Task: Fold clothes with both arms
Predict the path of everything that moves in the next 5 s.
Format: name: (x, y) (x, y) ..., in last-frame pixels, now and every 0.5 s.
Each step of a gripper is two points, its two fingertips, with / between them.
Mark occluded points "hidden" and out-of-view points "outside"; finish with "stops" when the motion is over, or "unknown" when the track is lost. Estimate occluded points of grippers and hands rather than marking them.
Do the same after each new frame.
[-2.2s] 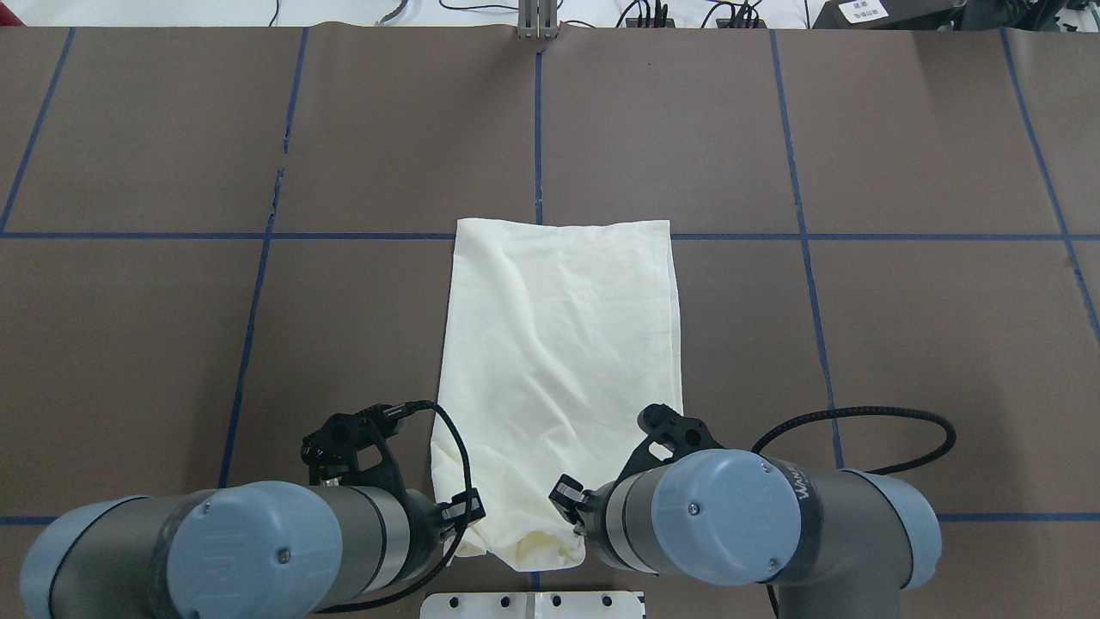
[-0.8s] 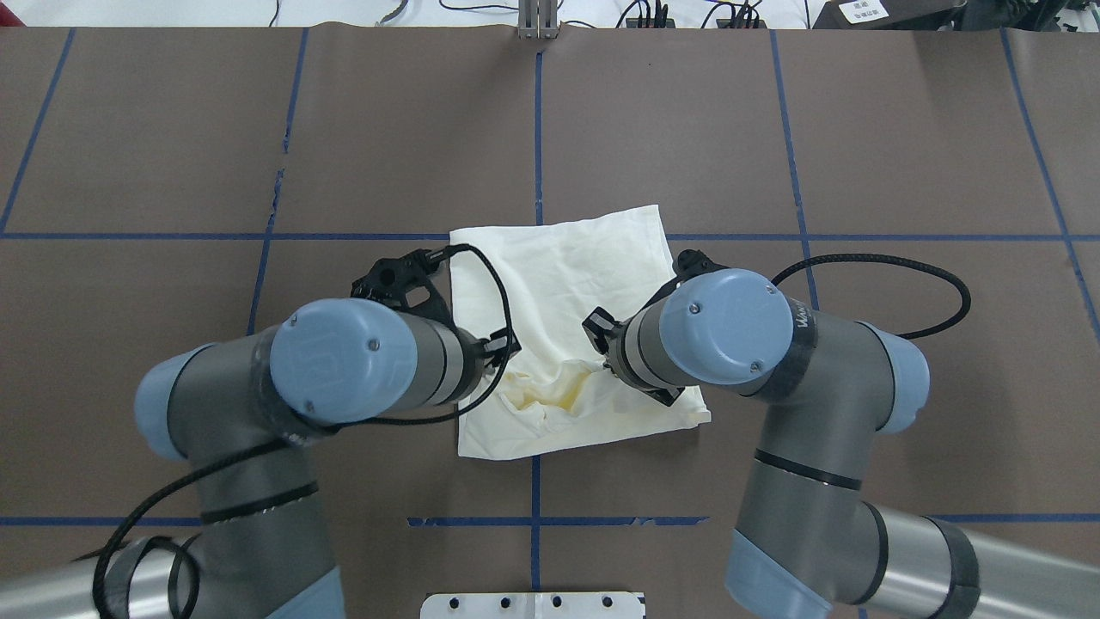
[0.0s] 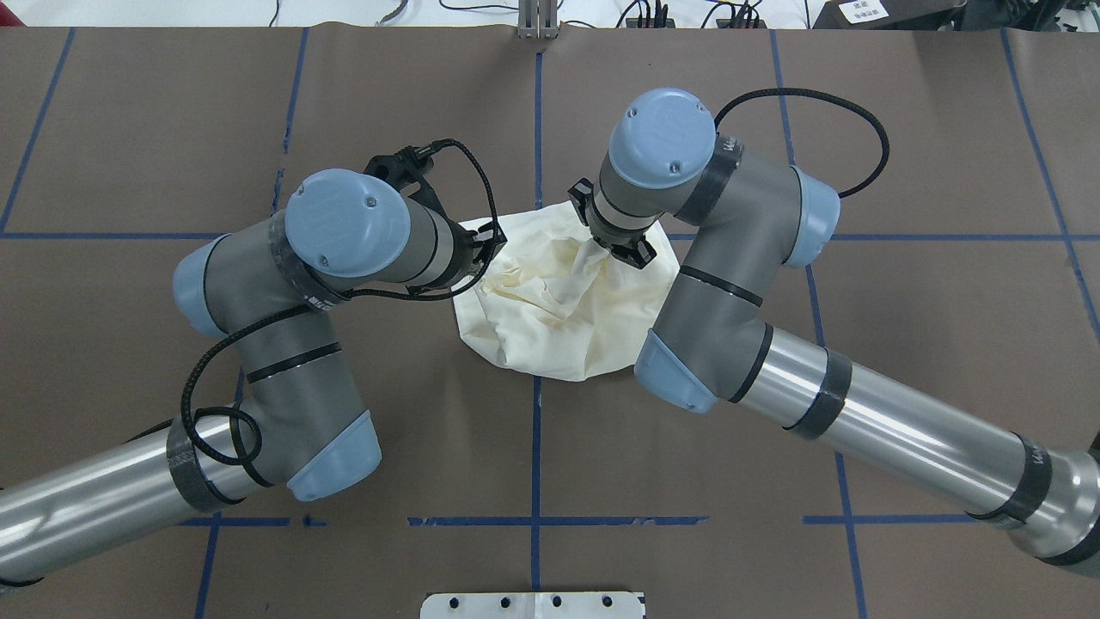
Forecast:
cream white shirt: (569, 291) (555, 274) (554, 266) stops
robot's left gripper: (477, 264)/(479, 263) (469, 220)/(470, 219) (454, 208)/(456, 207) (438, 188)/(443, 186) (411, 178)/(434, 168) (394, 189)/(456, 164) (401, 186)/(465, 160) stops
robot's right gripper: (599, 242)/(601, 244) (583, 208)/(585, 210) (571, 198)/(581, 207) (560, 151)/(597, 189) (572, 128)/(616, 172) (566, 176)/(618, 212) (563, 243)/(620, 265) (577, 255)/(636, 262) (591, 244)/(651, 244) (596, 234)/(655, 234) (580, 225)/(639, 225)

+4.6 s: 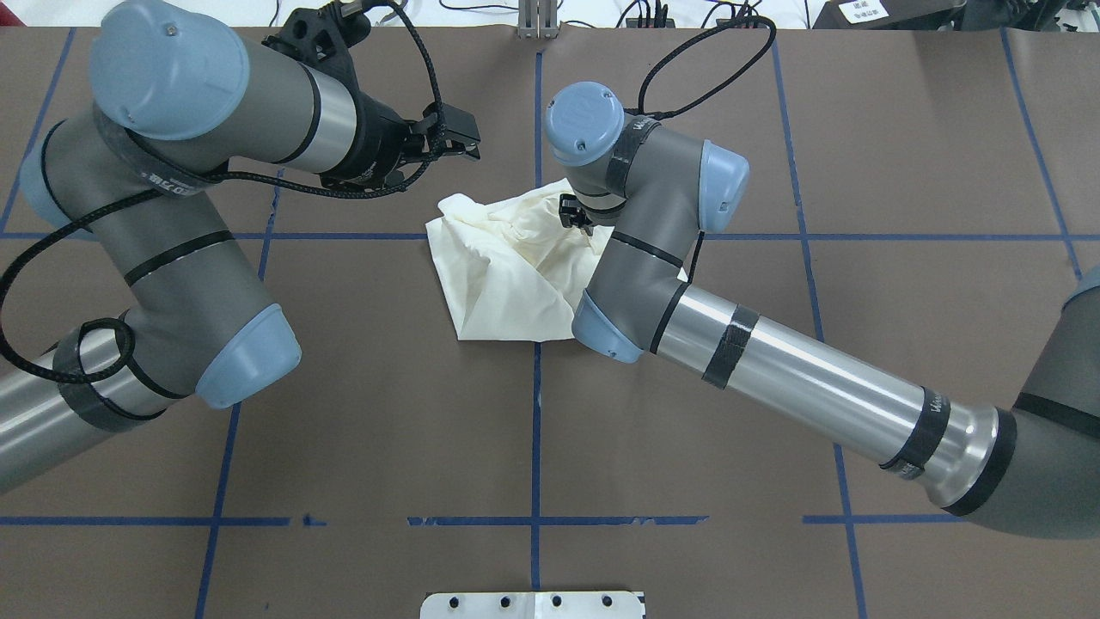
robot's left gripper: (407, 179)/(474, 152) (403, 182)/(469, 155) (400, 185)/(467, 158) (401, 185)/(468, 158) (402, 186)/(469, 159) (404, 190)/(470, 162) (414, 221)/(479, 194) (453, 307)/(511, 277) (454, 272)/(507, 245) (463, 256)/(514, 237) (478, 267)/(530, 251)
robot's right gripper: (594, 231)/(652, 230) (578, 224)/(638, 224) (587, 216)/(645, 215) (585, 212)/(643, 211) (589, 204)/(646, 203) (619, 171)/(675, 166) (620, 120)/(681, 114) (640, 94)/(707, 96) (691, 117)/(762, 123) stops

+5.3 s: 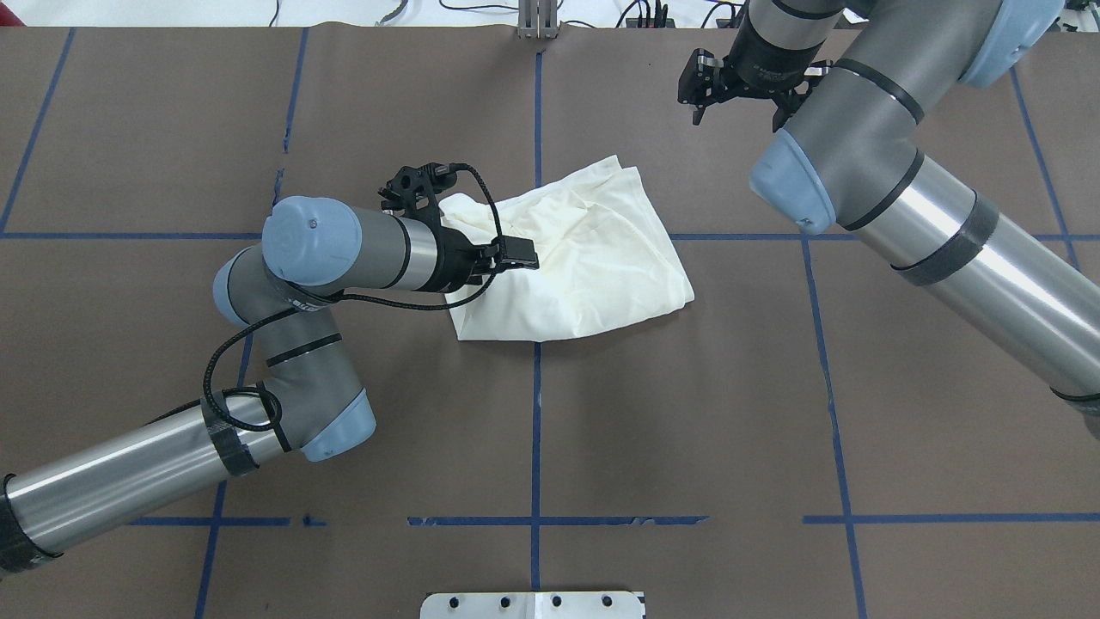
cream white shirt: (560, 258) (562, 260) (564, 261) (563, 261) (563, 261) (562, 263) (560, 273) (558, 284) (557, 294) stops
robot's left gripper: (484, 276)/(536, 262) (502, 310)/(555, 300) (492, 347)/(545, 340) (499, 391)/(552, 387) (473, 340)/(525, 332) (463, 305)/(514, 297) (492, 310)/(545, 302) (519, 360)/(573, 356) (528, 411)/(582, 412) (478, 392)/(530, 393) (375, 272)/(424, 279)
robot's right gripper: (698, 120)/(771, 126) (703, 120)/(776, 127) (706, 121)/(778, 127) (710, 123)/(782, 129) (709, 124)/(782, 130) (708, 124)/(781, 131) (710, 125)/(783, 132) (715, 127)/(787, 133) (720, 129)/(792, 136) (738, 139)/(811, 146) (731, 173)/(803, 179)

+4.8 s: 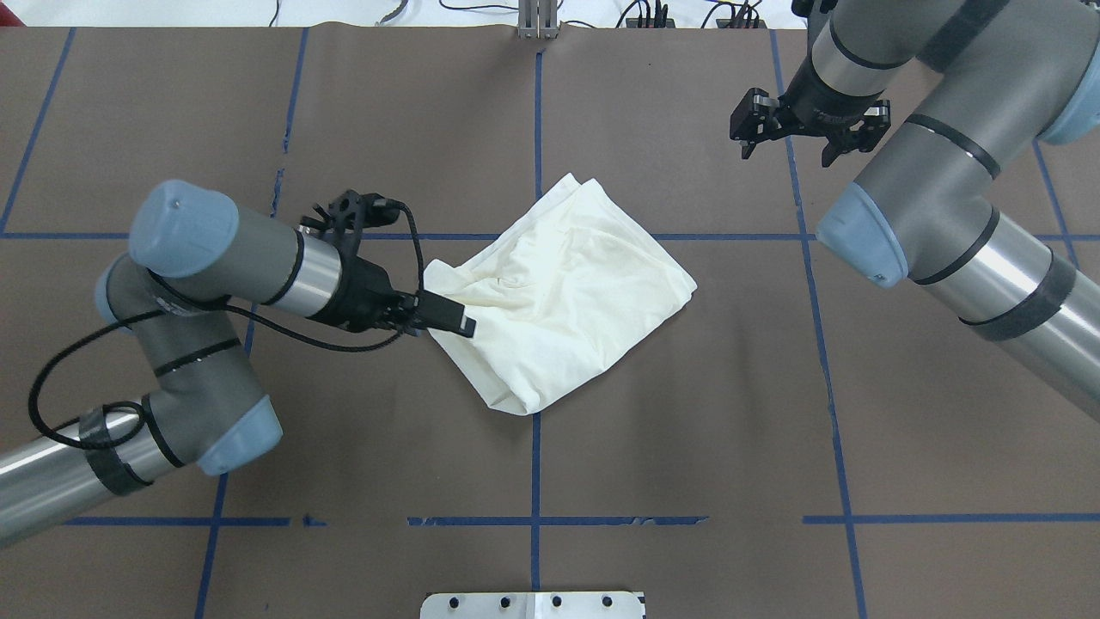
robot's left gripper: (425, 329)/(475, 331) (327, 223)/(376, 236) (259, 173)/(309, 191) (250, 169)/(299, 187) (249, 168)/(298, 186) (249, 169)/(299, 187) (248, 169)/(298, 187) (247, 171)/(297, 189) (248, 172)/(297, 190) (227, 156)/(277, 175) (99, 126)/(152, 149)
robot's right gripper: (745, 153)/(819, 160) (704, 188)/(775, 196) (620, 178)/(684, 193) (546, 191)/(603, 211) (520, 213)/(569, 233) (524, 227)/(563, 243) (544, 231)/(546, 231) (562, 206)/(563, 206) (569, 195)/(571, 196) (544, 155)/(584, 174) (681, 155)/(749, 172)

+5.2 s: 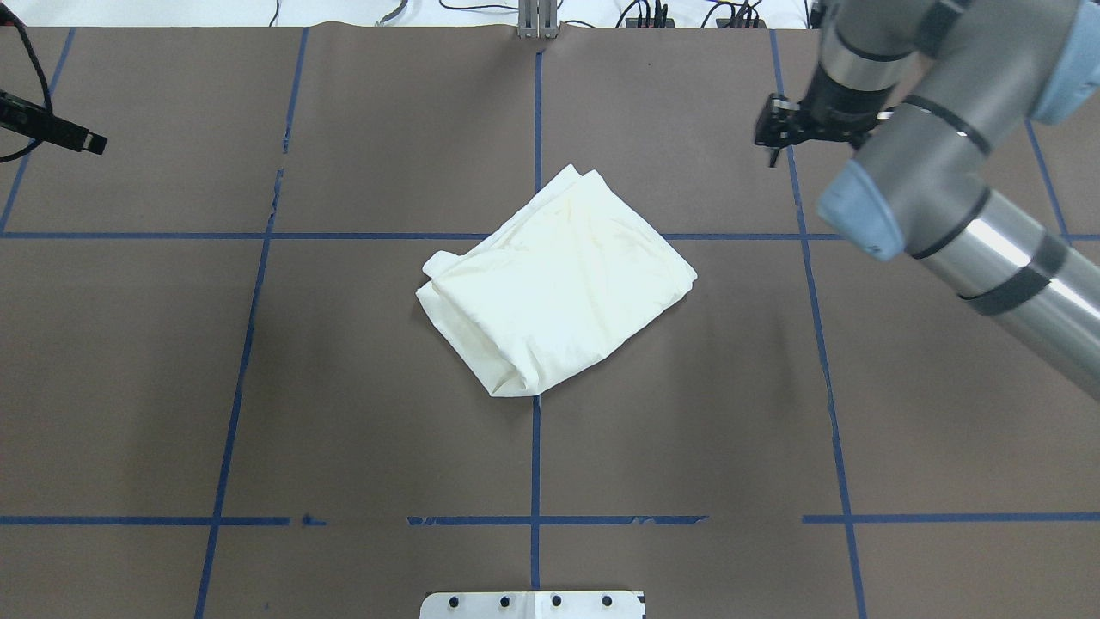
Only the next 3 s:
robot's left gripper: (43, 121)/(99, 146) outside outside outside outside outside outside
robot's right gripper: (769, 162)/(842, 170) (1054, 183)/outside outside outside outside stops

